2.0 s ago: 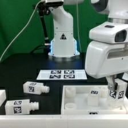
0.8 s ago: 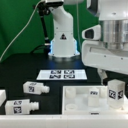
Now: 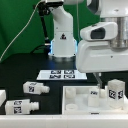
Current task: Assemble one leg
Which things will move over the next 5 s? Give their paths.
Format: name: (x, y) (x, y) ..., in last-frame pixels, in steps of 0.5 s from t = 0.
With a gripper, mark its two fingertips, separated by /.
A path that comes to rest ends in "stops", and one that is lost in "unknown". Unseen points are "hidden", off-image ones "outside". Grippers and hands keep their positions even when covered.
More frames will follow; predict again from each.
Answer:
white tagged leg: (116, 94) (116, 94) (114, 95) (116, 95) (117, 96) (117, 96) (117, 96) (117, 96) stops
white square tabletop: (95, 100) (95, 100) (92, 101) (94, 101) (95, 102) stops
gripper: (103, 88)/outside (104, 91)/(125, 87) (109, 90)/(120, 88) (112, 90)/(124, 90) (112, 90)/(122, 92) (108, 88)/outside (108, 89)/outside (107, 90)/outside (110, 90)/(127, 88) (113, 89)/(124, 89) (113, 89)/(124, 91)

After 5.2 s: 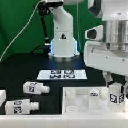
gripper: (113, 89)/(123, 92) (104, 89)/outside (106, 91)/outside (106, 92)/(126, 88) (112, 91)/(121, 89) (112, 90)/(124, 91) (115, 89)/(124, 92) (108, 87)/outside (107, 90)/outside (107, 91)/(127, 87) (112, 91)/(121, 89)

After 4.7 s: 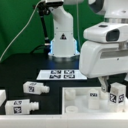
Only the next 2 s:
white tagged leg: (117, 97) (116, 98) (115, 98) (111, 97) (108, 97)
white square tabletop: (94, 103) (94, 102) (93, 102) (91, 101) (89, 101)
gripper: (107, 92)/(126, 88) (112, 90)/(122, 89) (112, 89)/(125, 91) (104, 87)/(115, 91) (98, 81)/(119, 87)

